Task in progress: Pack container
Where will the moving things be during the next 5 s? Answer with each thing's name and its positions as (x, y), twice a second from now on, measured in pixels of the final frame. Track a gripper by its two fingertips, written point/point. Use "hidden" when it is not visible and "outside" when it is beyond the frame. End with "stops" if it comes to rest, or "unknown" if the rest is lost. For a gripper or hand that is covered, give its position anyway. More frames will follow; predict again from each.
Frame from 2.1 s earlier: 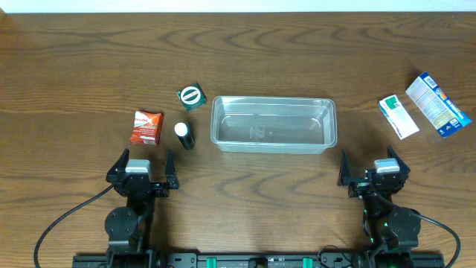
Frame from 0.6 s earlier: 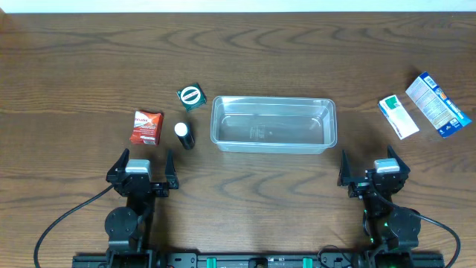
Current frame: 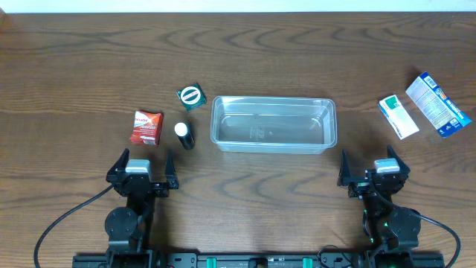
blue Kool Fever box: (438, 104) (438, 104) (438, 104) (438, 104) (438, 104) (438, 104) (438, 104) (438, 104) (437, 105) (439, 105) (404, 65)
robot's right gripper: (344, 151)/(386, 147) (348, 146)/(391, 142) (353, 89)/(400, 82) (382, 70)/(426, 70) (416, 63)/(454, 71) (423, 79)/(461, 84) (419, 93)/(456, 93) (430, 103)/(455, 104) (442, 106)/(452, 106) (447, 106)/(447, 106) (434, 68)/(434, 68)

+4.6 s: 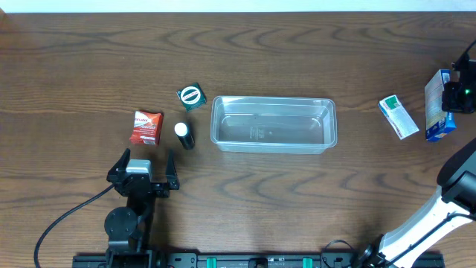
blue Kool Fever box: (440, 105) (398, 59) (345, 50) (311, 77) (299, 97) (295, 110) (293, 119) (289, 123) (289, 125) stops
robot's right gripper: (446, 105)/(446, 105) (430, 58)/(430, 58) (341, 64)/(341, 64) (323, 80)/(323, 80) (312, 103)/(312, 103) (306, 109)/(306, 109) (303, 118)/(303, 118) (300, 121)/(300, 121) (299, 123)/(299, 123) stops

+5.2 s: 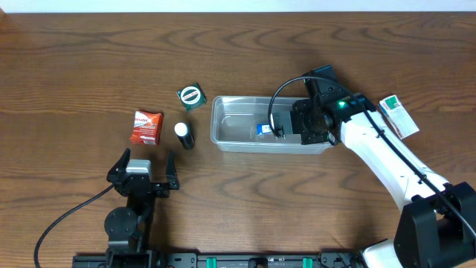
blue Kool Fever box: (289, 129) (292, 120) (292, 119) (291, 120) (289, 127) (288, 130) stops
robot's right gripper: (296, 125)/(296, 125) (299, 118)/(299, 118) (300, 121)/(300, 115) (297, 123)/(297, 118) (291, 131)/(296, 107) (266, 133)/(286, 104) (272, 106)/(272, 106) (250, 115)/(250, 115) (253, 121)/(253, 121) (251, 128)/(251, 128) (257, 134)/(257, 134)

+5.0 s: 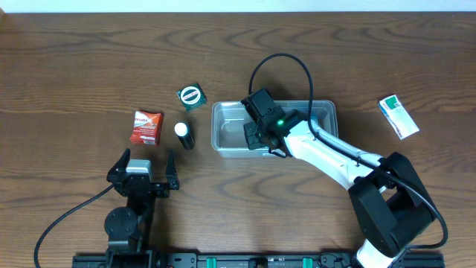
robot's right gripper: (257, 134)/(257, 134) (250, 116)/(250, 116) (247, 133)/(247, 133) (249, 134)/(249, 134) (251, 134)/(251, 134) (251, 133)/(252, 133) (250, 133)/(253, 133) (250, 134)/(253, 134) (246, 134)/(255, 134) (242, 134)/(258, 133) (240, 133)/(259, 132)

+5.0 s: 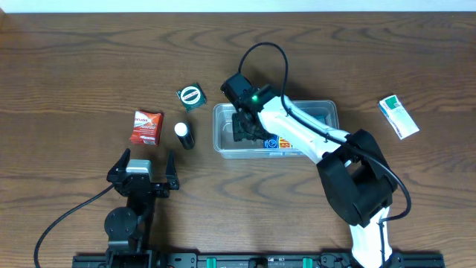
small white and green box: (399, 117) (399, 117) (399, 117) (399, 117) (399, 117) (398, 116) (396, 117) (391, 118) (390, 119) (382, 105) (335, 80)
robot's right gripper: (240, 133)/(259, 132) (241, 105)/(264, 102) (320, 79)/(356, 74) (384, 97)/(420, 101) (381, 117)/(414, 116) (386, 120)/(407, 117) (378, 120)/(411, 116) (383, 119)/(399, 118) (385, 120)/(394, 120) (376, 104)/(386, 105) (329, 84)/(337, 79)

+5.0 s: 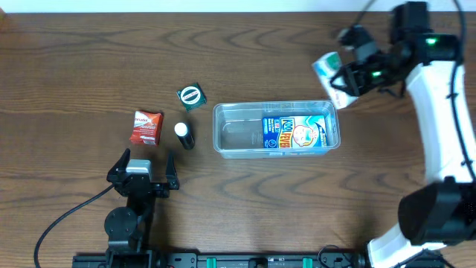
small white and green box: (335, 80) (291, 109) (298, 131) (298, 138) (299, 139) hidden hidden hidden (304, 139) stops
robot's right gripper: (329, 84)/(337, 79) (287, 118)/(293, 109) (293, 138)/(302, 122) (290, 131)/(306, 117) (249, 130)/(270, 122) (246, 143)/(257, 141) (254, 146)/(264, 146) (254, 144)/(272, 144) (254, 136)/(276, 137) (247, 120)/(273, 120) (254, 111)/(281, 111)

